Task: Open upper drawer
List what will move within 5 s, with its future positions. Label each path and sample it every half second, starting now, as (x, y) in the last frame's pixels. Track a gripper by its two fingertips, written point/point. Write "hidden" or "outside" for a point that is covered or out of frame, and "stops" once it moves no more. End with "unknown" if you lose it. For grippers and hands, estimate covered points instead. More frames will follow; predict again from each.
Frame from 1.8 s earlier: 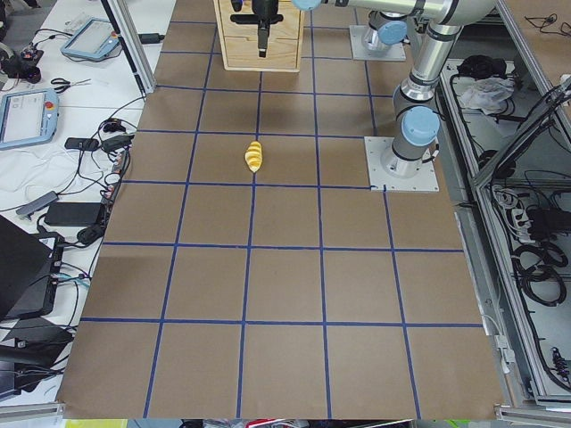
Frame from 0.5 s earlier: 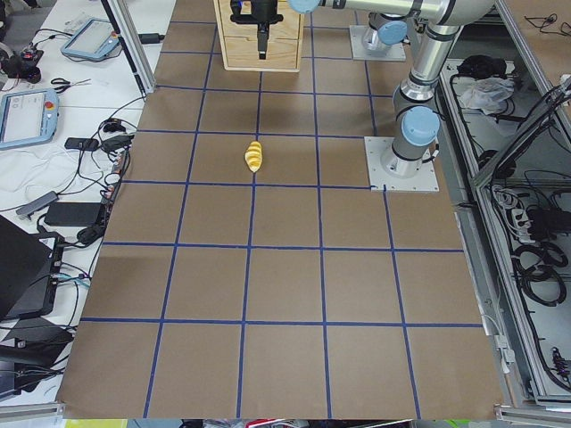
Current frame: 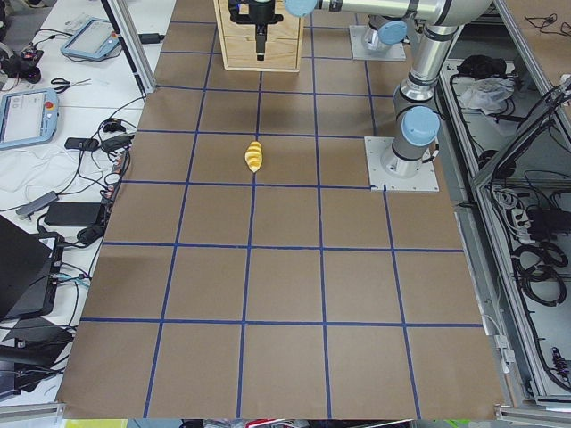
robot's left gripper: (260, 58)/(261, 41) (250, 51)/(249, 31) (250, 40)/(249, 19) (254, 40)/(254, 20) (257, 39)/(257, 19) (258, 40)/(258, 20) (259, 41)/(259, 21) (260, 44)/(260, 24) stops

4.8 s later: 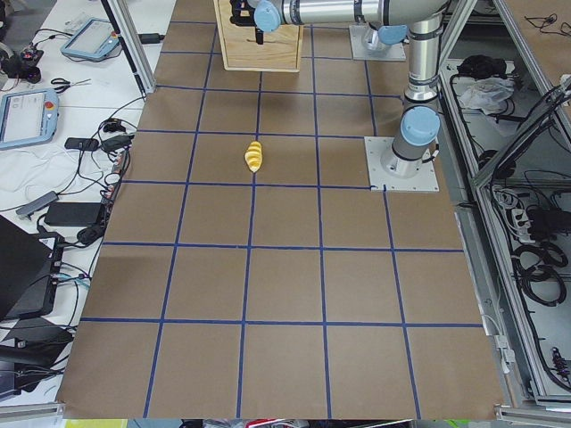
robot's left gripper: (261, 44)/(261, 25) (259, 47)/(259, 27) (259, 48)/(258, 28) (258, 43)/(257, 23) (260, 43)/(259, 23) (261, 44)/(260, 24) (262, 46)/(261, 26) (262, 48)/(261, 28) (262, 49)/(262, 29) (261, 51)/(262, 32) (259, 59)/(259, 40)

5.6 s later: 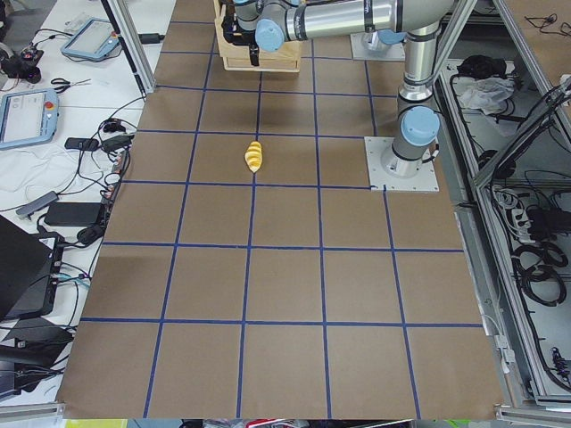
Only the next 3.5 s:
robot's left gripper: (257, 65)/(256, 44) (259, 69)/(259, 49) (259, 72)/(258, 51) (259, 73)/(258, 52) (258, 72)/(257, 51) (260, 67)/(259, 48) (267, 64)/(267, 47) (263, 56)/(265, 41)

